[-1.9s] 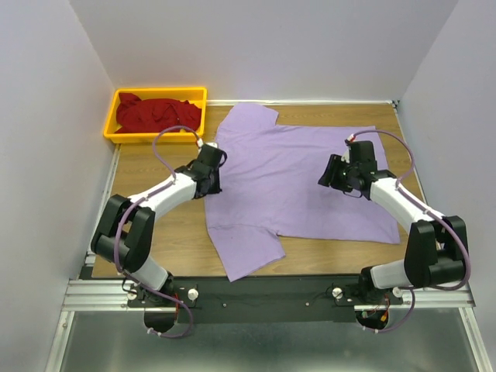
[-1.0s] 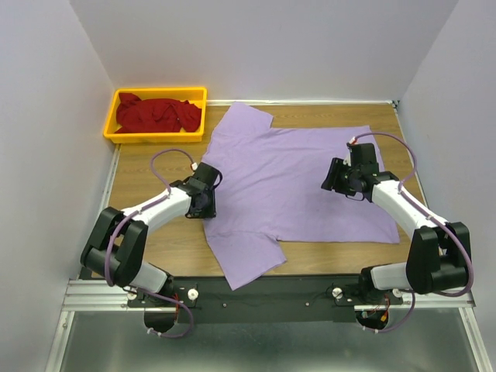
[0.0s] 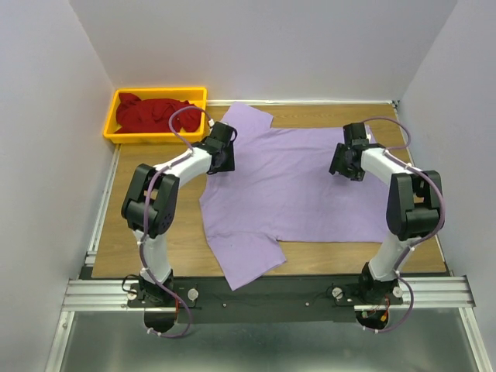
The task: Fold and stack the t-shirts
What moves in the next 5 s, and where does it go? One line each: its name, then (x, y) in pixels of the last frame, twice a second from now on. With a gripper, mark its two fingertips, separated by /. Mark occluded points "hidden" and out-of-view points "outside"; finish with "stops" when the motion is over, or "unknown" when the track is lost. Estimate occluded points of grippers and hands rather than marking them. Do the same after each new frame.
lavender t-shirt: (288, 188) (288, 179) (287, 171) stops
robot's left gripper: (216, 169)/(230, 167) (212, 161)/(225, 160) (211, 145)/(223, 144) (188, 140)/(207, 136) (168, 188)/(192, 178) (191, 219)/(210, 215) (200, 214)/(212, 211) (202, 214)/(212, 212) (208, 213)/(208, 213) (210, 208)/(210, 208) (208, 202)/(208, 202)
robot's right gripper: (334, 173)/(351, 178) (338, 166)/(355, 172) (335, 152)/(352, 157) (348, 138)/(371, 147) (357, 170)/(383, 183) (356, 185)/(380, 200) (356, 188)/(380, 203) (355, 188)/(379, 203) (356, 191)/(380, 206) (376, 201)/(394, 218) (386, 215)/(394, 227)

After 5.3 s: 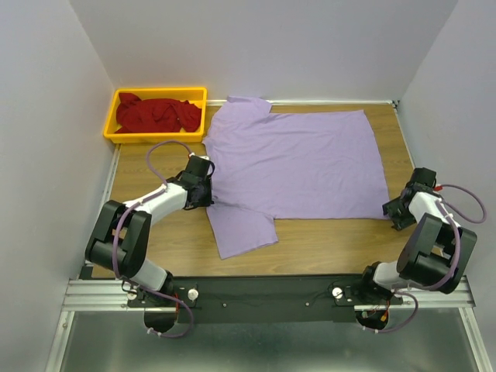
lavender t-shirt: (287, 168) (287, 169) (288, 167) (288, 164) (288, 158) (288, 156) stops
robot's left gripper: (208, 203)/(208, 203) (209, 204)/(209, 204) (208, 199)/(208, 199) (207, 188)/(207, 188) (205, 173)/(205, 173) (206, 174)/(206, 174) (205, 176)/(205, 176) (204, 175)/(204, 175) (204, 168)/(204, 168) (204, 171)/(204, 171) (190, 164)/(208, 160)
robot's right gripper: (386, 214)/(393, 226) (390, 218)/(390, 218) (392, 225)/(392, 225) (397, 187)/(397, 187) (393, 178)/(393, 178) (389, 171)/(389, 171) (387, 171)/(387, 171) (388, 166)/(388, 166) (388, 163)/(388, 163) (386, 165)/(387, 166) (369, 150)/(383, 158)

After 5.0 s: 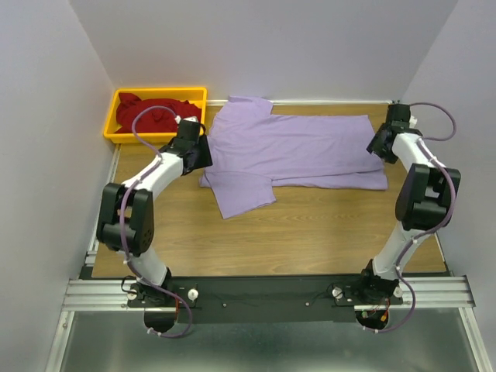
robot's left gripper: (191, 165)/(208, 161) (164, 174)/(187, 167) (158, 181)/(180, 172) (159, 180)/(181, 172) (160, 181)/(182, 173) (161, 183)/(183, 175) (162, 184)/(184, 176) (162, 184)/(184, 177) (165, 186)/(187, 178) (192, 177)/(211, 172) (206, 176)/(223, 173)
robot's right gripper: (371, 152)/(385, 159) (264, 181)/(278, 177) (224, 214)/(235, 207) (228, 211)/(229, 211) (228, 175)/(228, 175) (236, 145)/(236, 145) (234, 138)/(234, 138) (233, 134)/(234, 132) (231, 131)/(240, 120) (305, 125)/(324, 122) (358, 158)/(370, 168)

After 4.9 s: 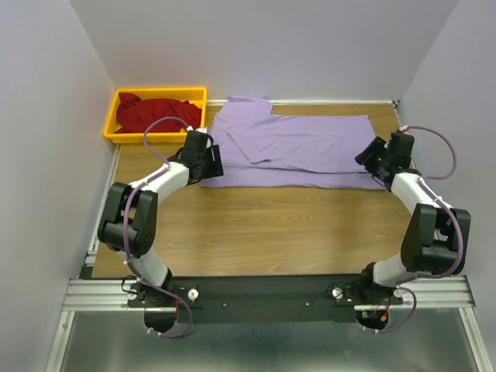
lavender t-shirt: (291, 148) (288, 150) (285, 151) (284, 153) (283, 157) (281, 161) stops
robot's left gripper: (205, 175)/(222, 171) (205, 184)/(223, 181) (200, 193)/(218, 189) (200, 193)/(218, 189) (194, 198)/(212, 194) (188, 202)/(208, 197) (187, 202)/(207, 197) (187, 201)/(207, 197) (191, 191)/(211, 187) (193, 196)/(213, 191) (191, 189)/(211, 185)
robot's right gripper: (355, 157)/(367, 166) (372, 179)/(379, 192) (377, 177)/(382, 191) (367, 172)/(370, 185) (381, 181)/(382, 194) (339, 162)/(344, 171) (290, 177)/(296, 182) (296, 161)/(303, 166) (344, 157)/(350, 164) (368, 179)/(369, 188) (330, 159)/(338, 164)

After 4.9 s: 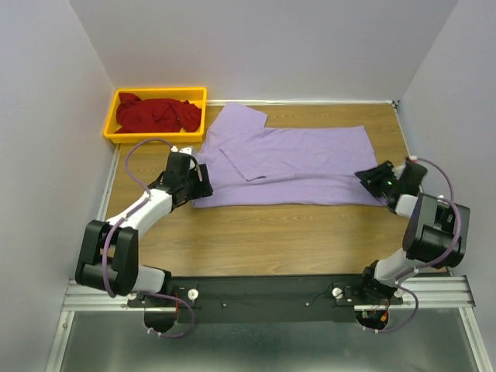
lavender t-shirt: (284, 162) (284, 162) (284, 162) (286, 161) (287, 160) (287, 160) (287, 160) (287, 160) (287, 160) (287, 160) (285, 174)
robot's left gripper: (192, 194)/(212, 190) (178, 179)/(198, 174) (179, 181)/(200, 176) (179, 182)/(200, 177) (180, 183)/(200, 179) (180, 184)/(200, 179) (181, 185)/(201, 180) (182, 186)/(202, 181) (189, 188)/(209, 185) (212, 188)/(231, 187) (208, 199)/(227, 199)
robot's right gripper: (356, 172)/(361, 181) (259, 163)/(266, 160) (245, 181)/(251, 176) (248, 177)/(253, 174) (251, 175)/(256, 172) (255, 171)/(256, 171) (263, 151)/(263, 151) (270, 152)/(271, 151) (292, 151)/(300, 149) (336, 177)/(347, 181) (342, 192)/(351, 200)

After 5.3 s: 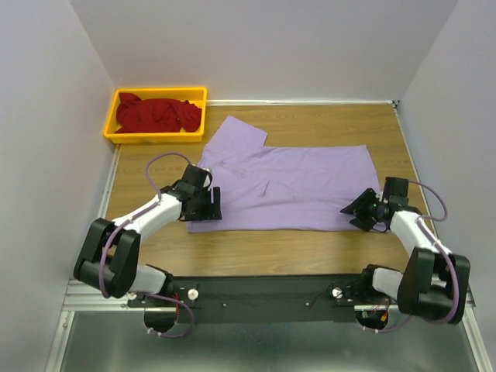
lavender t-shirt: (284, 184) (284, 185) (284, 185) (283, 187) (283, 194) (284, 200) stops
robot's left gripper: (202, 219)/(222, 218) (213, 188)/(233, 185) (208, 178)/(227, 176) (198, 180)/(217, 178) (193, 197)/(212, 195) (193, 159)/(210, 157) (191, 159)/(205, 158) (199, 163)/(205, 162) stops
robot's right gripper: (342, 210)/(350, 221) (313, 184)/(326, 190) (323, 169)/(339, 174) (338, 180)/(354, 185) (345, 190)/(360, 197) (348, 154)/(363, 161) (344, 159)/(359, 165) (345, 155)/(360, 161) (360, 156)/(370, 158) (358, 153)/(368, 154) (362, 155)/(367, 156)

